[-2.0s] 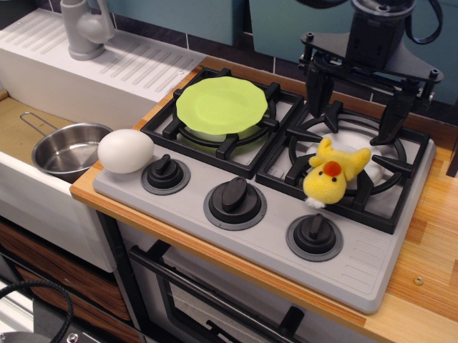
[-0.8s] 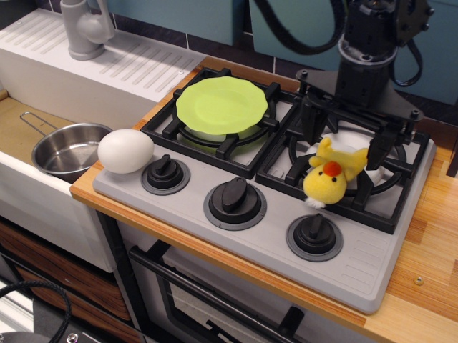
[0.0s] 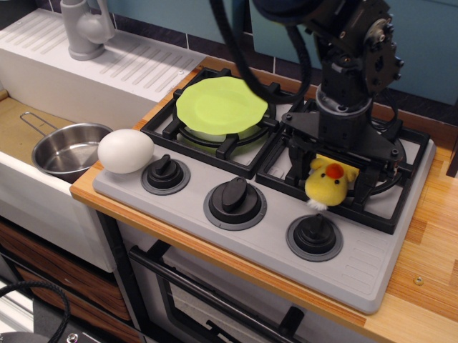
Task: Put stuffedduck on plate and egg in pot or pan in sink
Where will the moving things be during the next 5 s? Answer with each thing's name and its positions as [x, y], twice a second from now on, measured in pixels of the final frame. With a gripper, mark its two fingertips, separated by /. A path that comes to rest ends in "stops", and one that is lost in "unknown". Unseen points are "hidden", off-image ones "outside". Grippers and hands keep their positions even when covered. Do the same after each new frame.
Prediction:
yellow stuffed duck: [332, 177] [323, 172] [314, 144] [306, 79] [263, 54] [247, 70] [224, 76] [223, 83] [231, 98] [235, 101] [235, 101]
black robot gripper: [298, 180]/[360, 203] [296, 172]/[345, 192] [293, 142]/[332, 159] [286, 78]/[321, 95] [243, 56]/[276, 70] [229, 72]/[257, 86] [205, 77]/[233, 91] [200, 82]/[230, 98] [198, 87]/[239, 108] [207, 83]/[246, 106] [203, 83]/[243, 106]

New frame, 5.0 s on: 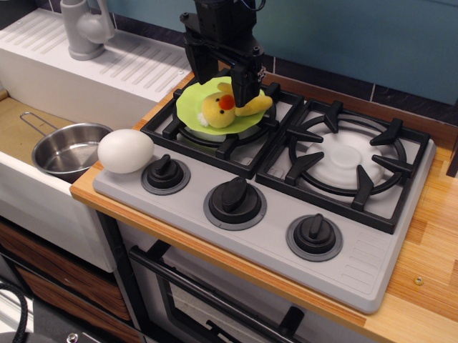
white egg: [126, 151] [126, 151] [126, 151] [126, 151] [126, 151] [127, 152] [126, 151] [119, 154] [72, 141] [65, 134] [58, 127]
black robot gripper: [203, 83]/[243, 106] [155, 92]/[190, 120] [119, 118]/[148, 143] [106, 130]/[133, 155] [111, 136]/[141, 161] [114, 142]/[148, 169] [112, 141]/[147, 169] [103, 143]/[140, 172] [60, 134]/[90, 162] [53, 130]/[80, 155] [45, 125]/[70, 149]

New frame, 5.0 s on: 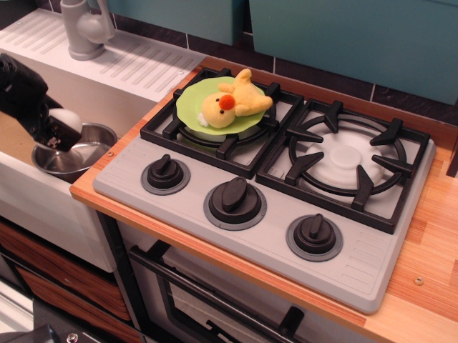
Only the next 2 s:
white egg: [58, 127] [73, 138] [74, 142] stops
black robot gripper: [45, 125]/[70, 149] [58, 130]/[80, 152] [56, 131]/[77, 154] [67, 101]/[97, 125] [78, 71]/[117, 96]

